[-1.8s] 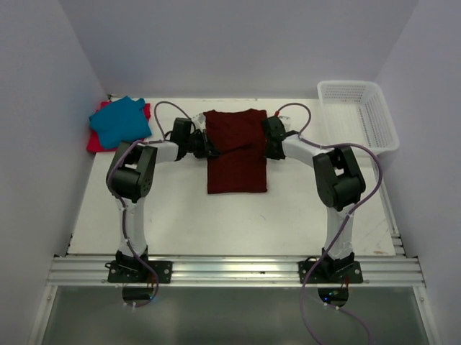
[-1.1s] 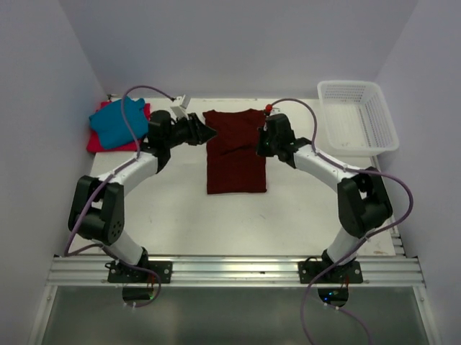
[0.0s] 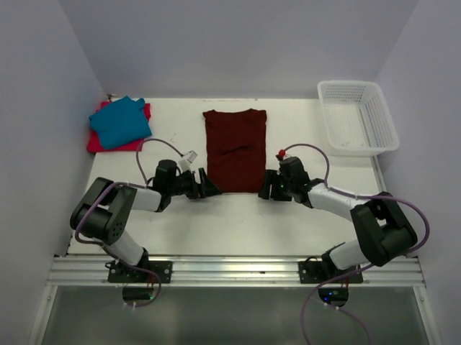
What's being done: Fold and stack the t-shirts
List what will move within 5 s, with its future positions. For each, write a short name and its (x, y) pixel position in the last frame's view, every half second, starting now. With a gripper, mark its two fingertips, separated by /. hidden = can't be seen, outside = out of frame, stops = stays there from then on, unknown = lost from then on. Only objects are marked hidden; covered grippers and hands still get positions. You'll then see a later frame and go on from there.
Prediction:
maroon t-shirt: (236, 152) (237, 152) (239, 157) (242, 166) (240, 169) (240, 165) (238, 156) stops
robot's left gripper: (210, 192)/(221, 192) (216, 190)/(222, 189) (217, 198)/(217, 198) (216, 197)/(216, 197) (215, 204)/(215, 204) (216, 167)/(216, 167) (200, 139)/(216, 132) (204, 129)/(213, 128) (227, 165)/(227, 165) (228, 168)/(228, 168) (208, 154)/(221, 152)
robot's right gripper: (259, 195)/(272, 196) (256, 186)/(260, 187) (262, 191)/(262, 191) (268, 198)/(268, 198) (270, 196)/(270, 196) (262, 161)/(262, 161) (243, 123)/(259, 124) (259, 125)/(261, 126) (238, 152)/(238, 152) (240, 158)/(240, 158) (242, 152)/(242, 152)

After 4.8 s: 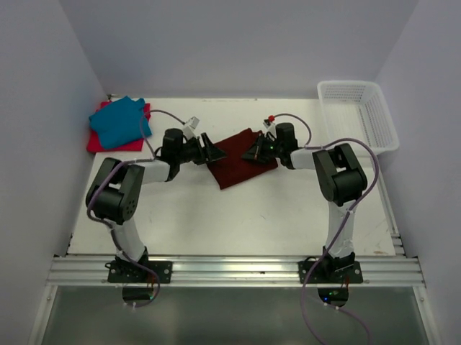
maroon t-shirt: (239, 158) (239, 158) (239, 158) (239, 157) (240, 156) (240, 154) (236, 148) (212, 134) (176, 114) (133, 90) (129, 105)
robot's left gripper: (217, 157)/(225, 154) (203, 178)/(216, 172) (215, 175)/(225, 167) (218, 171)/(227, 162) (219, 168)/(228, 159) (227, 162)/(227, 161) (225, 161)/(226, 160) (196, 114)/(197, 114) (161, 110)/(162, 109) (121, 82)/(123, 81) (113, 118)/(115, 117)
robot's right gripper: (242, 157)/(242, 157) (243, 153)/(243, 153) (244, 155)/(244, 155) (244, 158)/(244, 158) (242, 159)/(242, 159) (242, 159)/(242, 159) (243, 162)/(245, 162) (249, 154)/(254, 153) (256, 167)/(260, 167) (260, 176)/(264, 176) (262, 178)/(266, 178)

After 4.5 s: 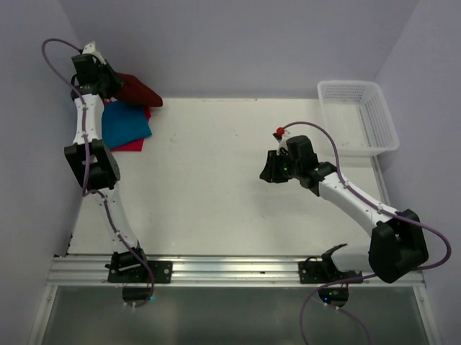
maroon t-shirt: (133, 90) (129, 105) (125, 117) (123, 117) (120, 114) (117, 121) stops
folded blue t-shirt: (120, 123) (121, 128) (122, 132) (122, 132) (122, 132) stops
folded red t-shirt: (119, 128) (119, 131) (120, 134) (120, 134) (119, 134) stops
robot's left gripper: (121, 82)/(123, 81) (113, 118)/(115, 117) (102, 128)/(120, 115) (118, 87)/(118, 87) (143, 133)/(143, 133) (142, 134)/(142, 134) (159, 95)/(159, 95) (203, 144)/(213, 148) (210, 169)/(228, 181) (213, 172)/(232, 187) (214, 172)/(233, 187)
robot's right gripper: (260, 176)/(264, 176) (262, 178)/(266, 178) (262, 178)/(266, 177) (263, 178)/(265, 178) (264, 182)/(266, 182) (264, 182)/(266, 182) (265, 183)/(266, 183) (274, 176)/(280, 176) (274, 178)/(297, 176) (279, 173)/(303, 171) (279, 172)/(303, 170)

